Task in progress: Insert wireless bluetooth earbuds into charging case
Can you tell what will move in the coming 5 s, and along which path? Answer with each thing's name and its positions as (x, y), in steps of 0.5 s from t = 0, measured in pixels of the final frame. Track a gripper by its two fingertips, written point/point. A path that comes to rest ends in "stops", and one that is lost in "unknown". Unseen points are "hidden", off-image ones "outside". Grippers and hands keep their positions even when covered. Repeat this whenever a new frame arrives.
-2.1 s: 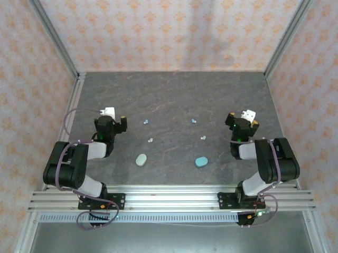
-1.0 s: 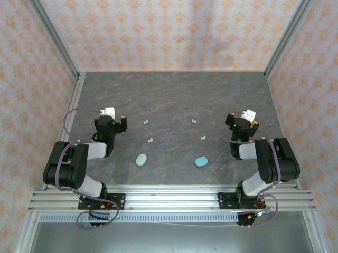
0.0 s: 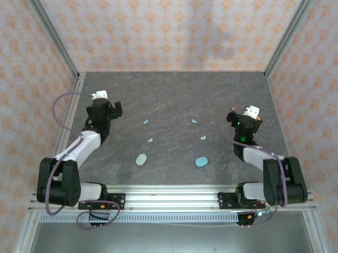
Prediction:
mint green charging case: (141, 160) (141, 160) (141, 160) hidden hidden hidden (174, 139) (173, 139) (171, 137) hidden (172, 113)
robot's left gripper: (96, 104)/(116, 102) (114, 133)/(134, 134) (129, 153)/(145, 157) (137, 157)/(149, 163) (142, 157)/(147, 160) (158, 144)/(162, 149) (171, 139)/(174, 144) (172, 138)/(176, 143) (171, 130)/(177, 139) (157, 113)/(172, 125) (139, 116)/(153, 125)
robot's right gripper: (234, 111)/(254, 115) (216, 108)/(235, 110) (193, 117)/(211, 118) (193, 119)/(211, 121) (188, 118)/(205, 120) (178, 130)/(191, 134) (171, 133)/(180, 135) (171, 138)/(175, 138) (171, 135)/(174, 136) (173, 126)/(175, 128) (174, 112)/(175, 115)

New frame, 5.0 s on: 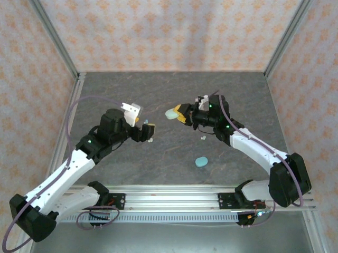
mint green charging case: (172, 113) (171, 108) (170, 108) (170, 107) (170, 107) (170, 107) (170, 107) (170, 108) (169, 109) (168, 112) (165, 118)
robot's left gripper: (139, 117)/(153, 125) (158, 113)/(167, 124) (165, 109)/(171, 118) (168, 108)/(171, 114) (169, 107)/(172, 113) (170, 107)/(172, 113) (170, 108)/(172, 112) (167, 107)/(171, 116) (169, 108)/(171, 114) (169, 109)/(171, 113) (165, 115)/(167, 119)

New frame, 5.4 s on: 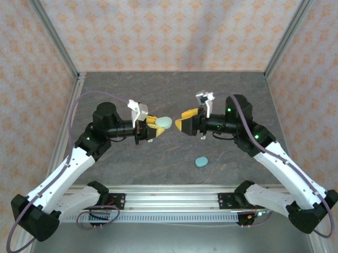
mint green charging case: (163, 123) (163, 128) (163, 126) (162, 126) (162, 128) (163, 129) (161, 130) (156, 131) (150, 132) (147, 132) (147, 132)
robot's left gripper: (162, 123)/(163, 127) (162, 127)/(162, 132) (163, 127)/(163, 132) (161, 128)/(162, 133) (162, 130)/(162, 135) (162, 130)/(163, 135) (161, 129)/(162, 134) (151, 132)/(152, 137) (147, 133)/(149, 137) stops
robot's right gripper: (177, 124)/(182, 115) (169, 134)/(172, 123) (166, 132)/(168, 125) (166, 129)/(167, 126) (165, 120)/(168, 115) (169, 119)/(174, 113) (176, 121)/(182, 115) (176, 124)/(184, 125) (151, 135)/(157, 136) (150, 140)/(155, 141) (150, 139)/(154, 140)

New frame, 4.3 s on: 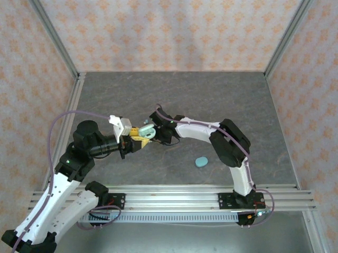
mint green charging case: (147, 132) (147, 132) (147, 132) (149, 131) (155, 124) (164, 123) (168, 125) stops
mint green earbud: (151, 140) (151, 140) (151, 140) (159, 136) (172, 130) (175, 131) (173, 132) (172, 129) (171, 127) (169, 125) (168, 125)
robot's left gripper: (145, 133)/(147, 138) (145, 133)/(147, 138) (145, 133)/(147, 138) (145, 133)/(148, 138) (153, 125)/(155, 129) (162, 123)/(164, 127) (168, 125)/(169, 130) stops
robot's right gripper: (151, 140)/(155, 141) (150, 139)/(154, 140) (149, 140)/(153, 140) (155, 139)/(156, 139) (176, 125)/(176, 125) (177, 132)/(177, 132) (175, 129)/(175, 129) (174, 127)/(175, 127) (174, 124)/(174, 124) (170, 123)/(170, 123) (170, 124)/(171, 124)

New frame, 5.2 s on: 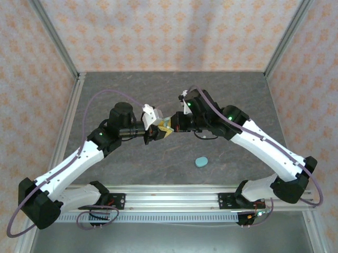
robot's right gripper: (170, 124)/(171, 124) (170, 122)/(170, 122) (169, 122)/(170, 122) (168, 124)/(173, 123) (167, 124)/(172, 123) (166, 123)/(172, 122) (165, 123)/(170, 122) (165, 123)/(171, 122) (178, 121)/(183, 120) (196, 115)/(202, 115) (204, 131)/(208, 133)

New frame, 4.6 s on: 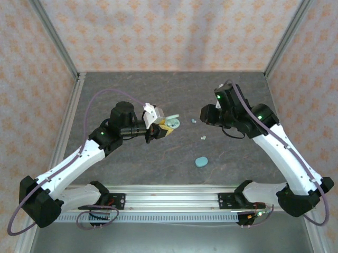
mint green charging case: (172, 122) (169, 124) (167, 126) (164, 128) stops
mint green earbud: (170, 124) (167, 126) (165, 128) (162, 130) stops
mint green earbud: (203, 138) (203, 138) (203, 138) (203, 138) (203, 138) (201, 137) (196, 140) (189, 145) stops
robot's left gripper: (170, 122)/(172, 127) (168, 123)/(169, 128) (166, 129)/(167, 133) (163, 129)/(165, 133) stops
robot's right gripper: (201, 116)/(207, 116) (204, 132)/(207, 133) (202, 138)/(205, 139) (201, 136)/(204, 138) (202, 137)/(206, 138) (202, 137)/(204, 137) (195, 139)/(196, 139) (188, 145)/(190, 145) stops

